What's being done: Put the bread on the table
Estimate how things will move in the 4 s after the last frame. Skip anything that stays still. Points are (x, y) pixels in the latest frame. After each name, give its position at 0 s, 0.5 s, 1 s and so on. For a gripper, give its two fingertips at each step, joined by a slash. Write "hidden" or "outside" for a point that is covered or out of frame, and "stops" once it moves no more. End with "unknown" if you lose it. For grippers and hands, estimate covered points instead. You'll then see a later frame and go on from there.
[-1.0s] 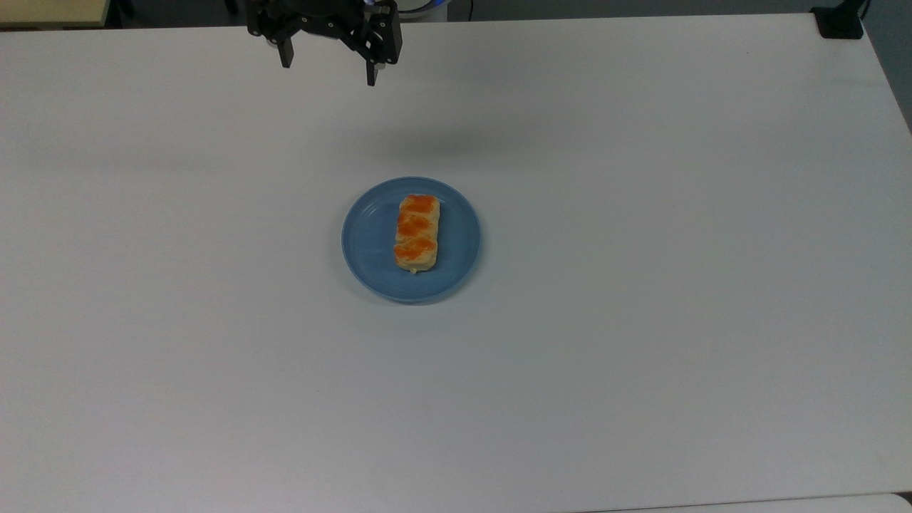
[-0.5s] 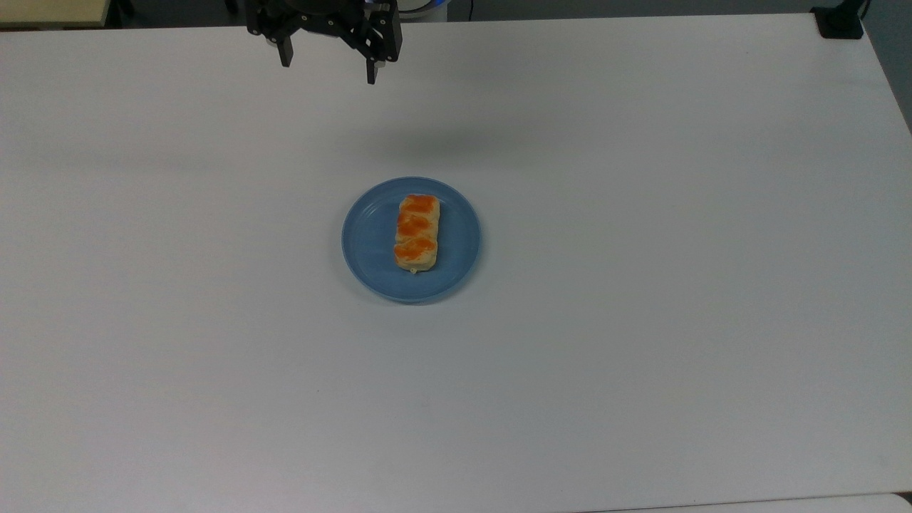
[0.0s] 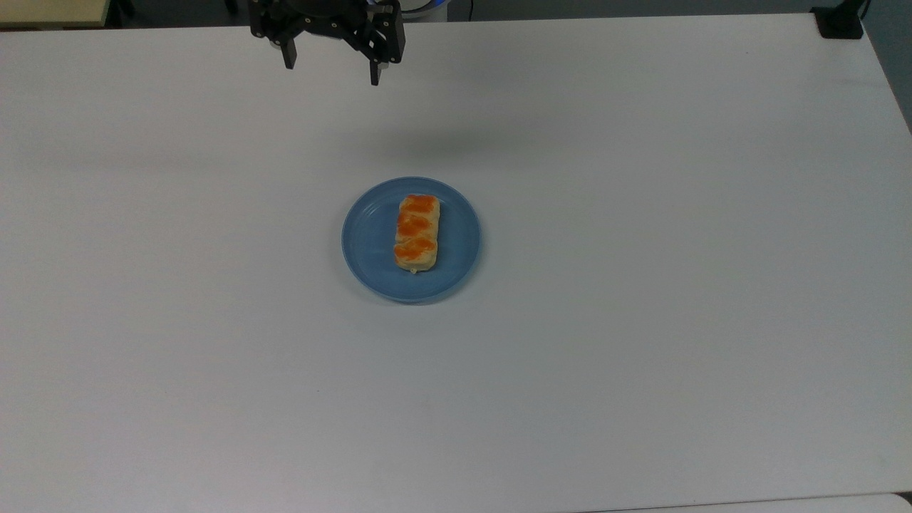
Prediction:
toasted bread roll: (418, 232) (418, 232) (418, 232) (418, 229) (468, 156) (526, 120) (536, 116) stops
gripper: (298, 71)/(375, 84) (336, 132)/(409, 140) (400, 208)/(461, 211) (408, 240)/(440, 242) (457, 157)/(473, 156) (520, 114)/(539, 113) (516, 120)/(568, 120) (495, 109)/(557, 112) (373, 72)/(447, 77)

